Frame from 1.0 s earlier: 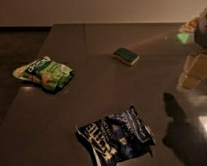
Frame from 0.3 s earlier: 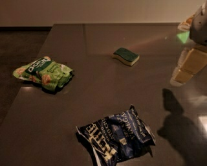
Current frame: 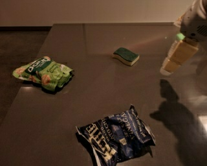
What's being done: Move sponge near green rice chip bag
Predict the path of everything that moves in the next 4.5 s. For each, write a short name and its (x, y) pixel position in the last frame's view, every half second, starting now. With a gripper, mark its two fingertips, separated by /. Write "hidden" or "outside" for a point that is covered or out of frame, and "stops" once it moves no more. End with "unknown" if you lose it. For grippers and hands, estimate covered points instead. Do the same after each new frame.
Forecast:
green and yellow sponge: (126, 57) (126, 57) (126, 57) (126, 57) (126, 57) (123, 57) (114, 57) (105, 57) (93, 60) (87, 65)
robot gripper: (164, 73)/(175, 24) (150, 63)/(167, 25) (140, 58)/(160, 30) (132, 61)/(151, 39) (125, 64)/(141, 46) (118, 64)/(132, 50) (111, 63)/(121, 52) (103, 62)/(110, 53) (93, 65)/(98, 57) (88, 70)/(92, 61)

